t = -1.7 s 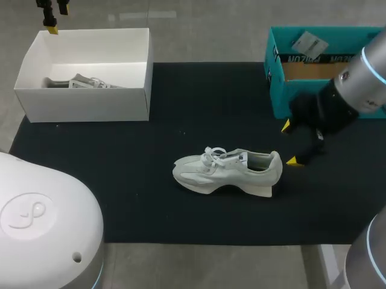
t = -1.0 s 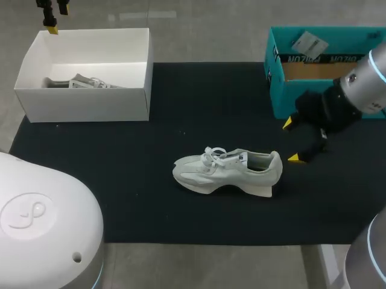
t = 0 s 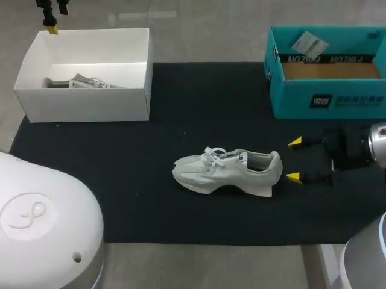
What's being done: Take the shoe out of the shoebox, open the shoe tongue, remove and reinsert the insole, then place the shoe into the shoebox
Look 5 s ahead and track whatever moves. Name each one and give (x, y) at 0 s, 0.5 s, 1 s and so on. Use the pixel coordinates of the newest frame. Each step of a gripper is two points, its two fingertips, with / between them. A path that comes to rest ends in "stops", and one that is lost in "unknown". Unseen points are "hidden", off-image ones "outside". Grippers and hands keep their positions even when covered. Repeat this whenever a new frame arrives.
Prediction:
robot's left gripper: (64, 16)/(55, 33) (64, 16)/(55, 33) (64, 16)/(55, 33) (64, 16)/(55, 33) (64, 16)/(55, 33) (64, 16)/(55, 33) (64, 16)/(56, 33) (65, 13)/(73, 27) (94, 23)/(115, 36) (111, 43)/(135, 60) (124, 55)/(148, 71)
robot's right gripper: (289, 177)/(291, 150) (284, 183)/(283, 158) (272, 185)/(272, 161) (264, 190)/(265, 166) (261, 190)/(261, 169) stops

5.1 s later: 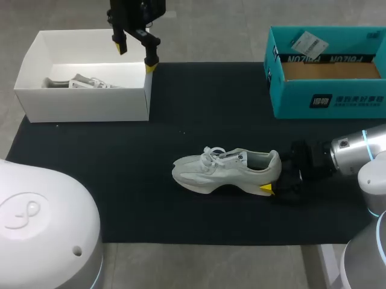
robot's left gripper: (125, 55)/(148, 71) (132, 53)/(162, 65) (146, 76)/(179, 83) (161, 104)/(195, 109) (170, 108)/(204, 114) (189, 127)/(223, 127) (207, 146)/(240, 148) (220, 152)/(251, 155) (214, 152)/(243, 157) (213, 150)/(233, 152) (222, 143)/(222, 143)

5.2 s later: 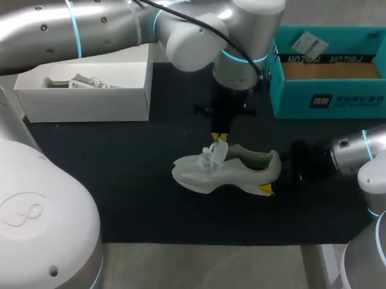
robot's left gripper: (218, 139)/(218, 139) (200, 133)/(200, 133) (184, 143)/(184, 143) (176, 157)/(176, 157) (179, 150)/(195, 150) (187, 131)/(220, 134) (190, 108)/(220, 120) (200, 104)/(216, 124) (218, 106)/(220, 120) (229, 125)/(229, 125) (229, 123)/(229, 123)

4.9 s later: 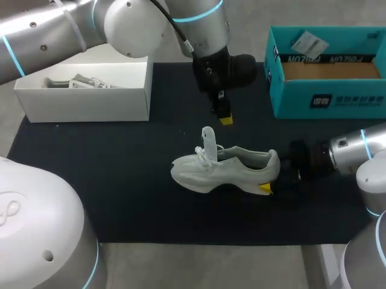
robot's left gripper: (229, 123)/(229, 123) (237, 135)/(237, 135) (247, 150)/(247, 150) (250, 162)/(250, 162) (244, 175)/(244, 175) (239, 181)/(239, 181) (241, 179)/(240, 182) (239, 177)/(239, 180) (237, 176)/(237, 176) (235, 163)/(235, 163) (232, 155)/(232, 155)

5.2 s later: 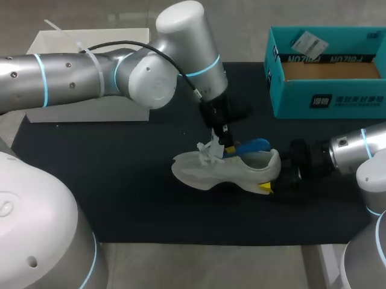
blue insole: (229, 157) (233, 152) (243, 145) (252, 126) (255, 106) (252, 100) (249, 101) (248, 105) (246, 109) (237, 116) (224, 133)
robot's left gripper: (232, 151)/(232, 151) (237, 146)/(237, 146) (253, 137)/(253, 137) (259, 117)/(259, 117) (254, 88)/(253, 88) (247, 87)/(247, 87) (247, 87)/(247, 87) (255, 85)/(255, 85) (240, 94)/(240, 94) (231, 98)/(231, 98) (216, 114)/(216, 114)

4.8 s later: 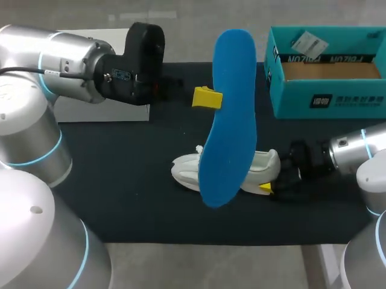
blue insole: (230, 122) (215, 151) (219, 154) stops
robot's left gripper: (221, 101)/(221, 101) (204, 126)/(204, 126) (208, 133)/(208, 133) stops
robot's right gripper: (261, 189)/(260, 168) (261, 189)/(260, 168) (261, 189)/(260, 168) (261, 189)/(260, 168) (261, 191)/(261, 167) (263, 188)/(263, 165) (265, 187)/(266, 165) (268, 186)/(267, 163) (267, 180)/(267, 159) (267, 180)/(271, 157) (268, 176)/(271, 152)

